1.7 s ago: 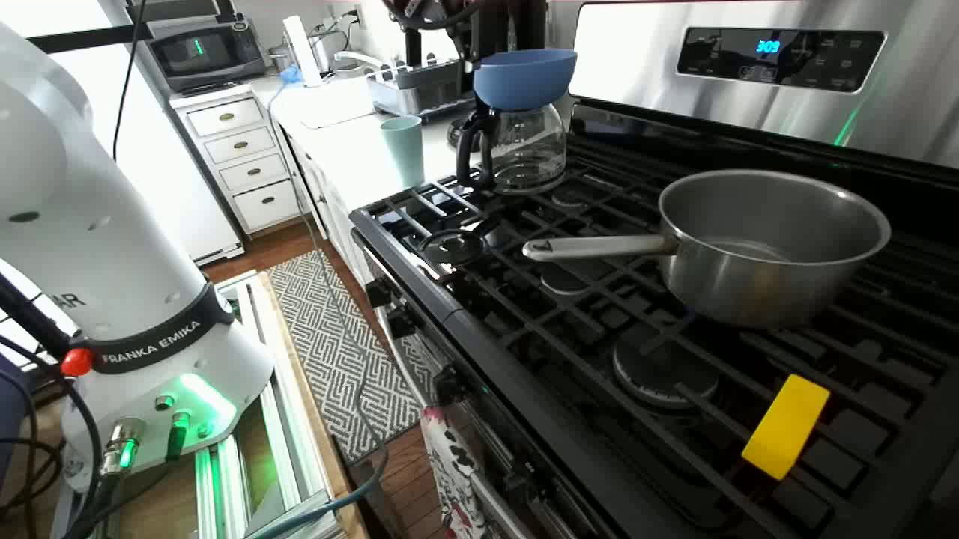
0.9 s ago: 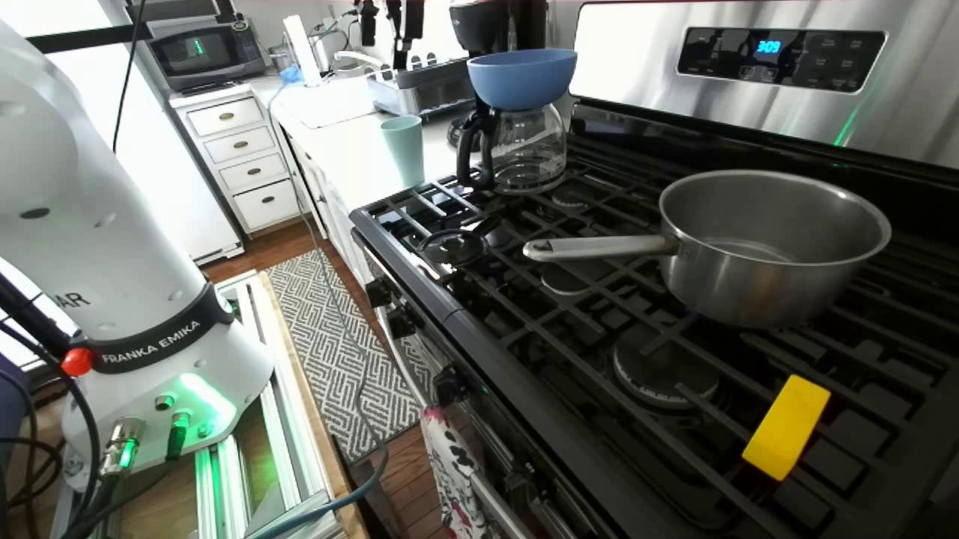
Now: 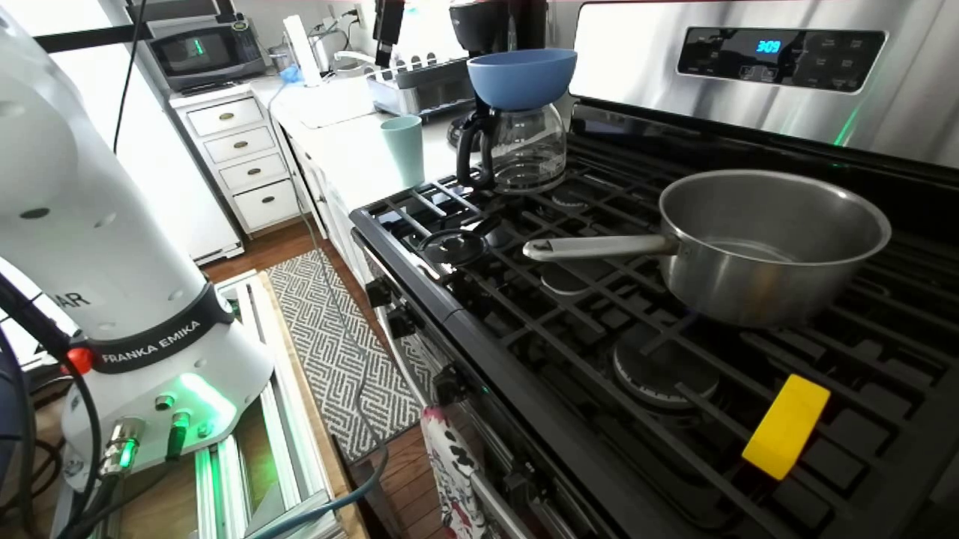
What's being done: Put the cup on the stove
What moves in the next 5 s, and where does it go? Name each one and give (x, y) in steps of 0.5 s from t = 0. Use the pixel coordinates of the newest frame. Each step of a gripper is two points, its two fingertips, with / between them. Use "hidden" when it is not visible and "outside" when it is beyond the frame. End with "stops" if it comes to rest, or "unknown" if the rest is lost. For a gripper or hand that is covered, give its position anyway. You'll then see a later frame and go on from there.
mint green cup: (403, 151) (403, 151) (403, 151) (403, 151) (404, 151) (405, 150) (410, 133) (418, 90) (427, 48) (420, 13) (438, 10)
gripper: (382, 66)/(380, 43) (403, 93)/(418, 74) (406, 106)/(426, 90) (394, 127)/(410, 112) (395, 134)/(405, 122) (398, 144)/(400, 139) (403, 135)/(403, 134) (413, 102)/(414, 101) (421, 45)/(422, 43) outside (403, 1)/outside

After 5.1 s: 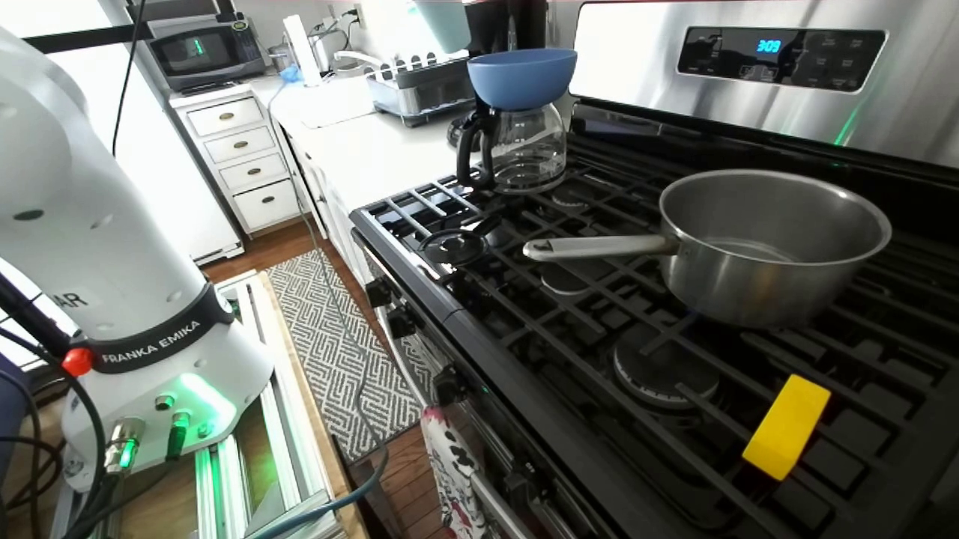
mint green cup: (442, 10) (507, 5) (524, 34) (546, 64) (571, 134) (595, 169) (602, 171) (595, 190) stops
gripper: outside outside (477, 18)/(481, 15) (499, 32)/(504, 29) (527, 120)/(532, 119) (558, 154)/(563, 153) (567, 149)/(572, 148) (561, 167)/(566, 167) (565, 167)/(569, 167) (569, 162)/(573, 161) (561, 165)/(584, 163)

